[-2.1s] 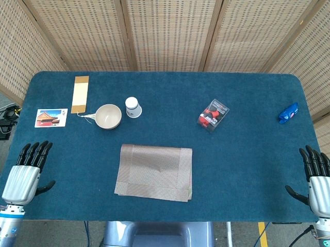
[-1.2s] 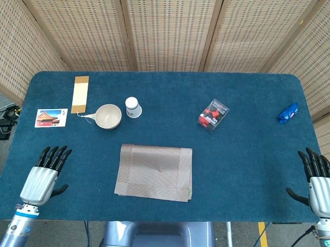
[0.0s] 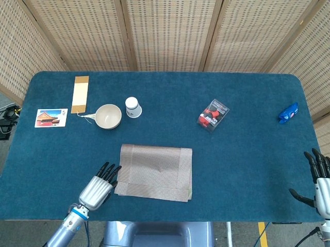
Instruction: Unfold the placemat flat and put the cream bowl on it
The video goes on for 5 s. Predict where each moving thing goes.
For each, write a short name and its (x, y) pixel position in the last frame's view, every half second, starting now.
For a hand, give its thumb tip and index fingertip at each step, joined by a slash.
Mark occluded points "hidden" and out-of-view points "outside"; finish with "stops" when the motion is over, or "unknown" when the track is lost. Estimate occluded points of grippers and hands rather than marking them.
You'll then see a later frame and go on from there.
brown woven placemat: (155, 172) (155, 172) (155, 172) (155, 172) (155, 172) (155, 171) (155, 170) (155, 165) (155, 158) stops
left robot hand: (110, 195)/(116, 184) (112, 194)/(118, 186) (117, 193)/(121, 186) (118, 192)/(123, 185) (118, 191)/(122, 184) (118, 184)/(122, 178) (124, 164)/(128, 157) (129, 130)/(133, 123) (129, 111)/(132, 96) (122, 116)/(128, 84) (120, 120)/(125, 85)

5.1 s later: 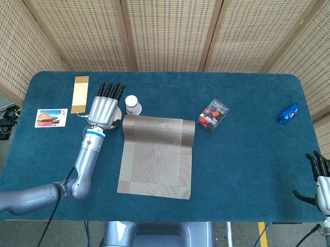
left robot hand: (120, 121)/(125, 85) (93, 150)/(96, 115) (59, 183)/(58, 148) (50, 187)/(47, 152) (50, 186)/(46, 151) (50, 186)/(47, 151) (49, 185)/(47, 151) stops
right robot hand: (293, 190)/(306, 154) (289, 192)/(300, 155) (286, 193)/(295, 155) (256, 193)/(253, 164) (220, 198)/(208, 173) (203, 202)/(188, 171) (192, 202)/(177, 170) (186, 202)/(171, 169) (185, 201)/(172, 169) (183, 196)/(173, 168) (184, 193)/(175, 167)

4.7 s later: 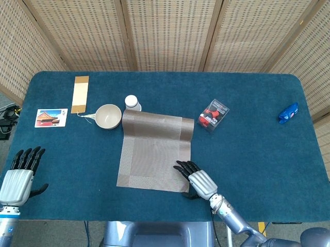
brown woven placemat: (156, 151) (156, 151) (156, 151) (156, 151) (156, 151) (156, 151) (158, 152) (168, 157) (182, 162) (199, 165) (204, 165)
right robot hand: (182, 193)/(174, 167) (185, 193)/(175, 168) (185, 192)/(176, 169) (183, 189)/(180, 177) (184, 188)/(182, 180) (184, 186)/(183, 181) (188, 185)/(187, 181) (206, 183)/(205, 179) (231, 177)/(230, 173) (254, 167)/(253, 163) (259, 161)/(256, 154)

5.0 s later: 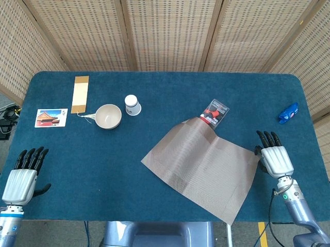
left robot hand: (51, 184)/(48, 149) (52, 183)/(49, 148) (63, 175)/(65, 140) (96, 168)/(105, 137) (125, 166)/(138, 136) (136, 164)/(149, 138) (145, 164)/(158, 139) (149, 164)/(160, 141) (151, 162)/(158, 151) stops
right robot hand: (259, 161)/(256, 154) (270, 171)/(273, 136) (278, 182)/(290, 146) (279, 183)/(293, 146) (280, 182)/(295, 146) (284, 179)/(301, 143) (285, 178)/(305, 141) stops

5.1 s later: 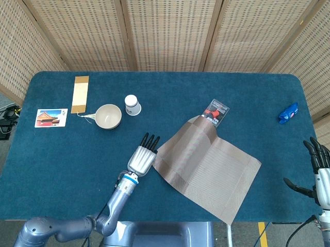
brown woven placemat: (207, 166) (204, 166) (190, 166) (185, 171) (177, 177) (173, 180) (172, 182) stops
left robot hand: (151, 162)/(156, 153) (144, 160)/(149, 151) (129, 166)/(134, 158) (125, 185)/(129, 178) (119, 198)/(124, 192) (115, 205)/(121, 201) (114, 213)/(123, 206) (108, 218)/(129, 199) (98, 203)/(115, 177) (103, 199)/(127, 181) (121, 211)/(147, 198)
right robot hand: (284, 179)/(304, 141) (284, 179)/(305, 142) (283, 181)/(302, 143) (282, 181)/(302, 144) (282, 181)/(301, 144) (280, 183)/(298, 145) (279, 183)/(296, 146) (278, 184)/(295, 146) stops

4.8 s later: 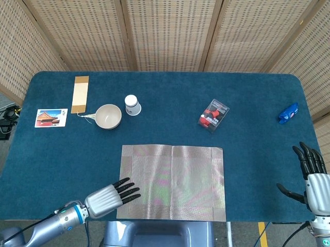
cream bowl: (108, 116) (108, 116) (108, 116) (108, 116) (108, 116) (108, 116) (108, 116) (108, 116) (108, 117) (111, 120) (126, 139)
left robot hand: (117, 208)/(141, 195) (129, 214)/(157, 202) (126, 215)/(153, 208) (128, 209)/(152, 196) (118, 169)/(134, 145) (107, 147)/(116, 126) (100, 137)/(104, 121) (100, 134)/(104, 122) (104, 131)/(109, 122) (107, 133)/(111, 124) (120, 150)/(125, 142)
right robot hand: (277, 184)/(293, 147) (278, 184)/(295, 146) (278, 184)/(295, 147) (278, 184)/(294, 147) (277, 184)/(293, 146) (278, 183)/(293, 145) (279, 181)/(294, 144) (283, 180)/(300, 143) (288, 179)/(307, 143) (287, 179)/(306, 143) (286, 180)/(303, 143)

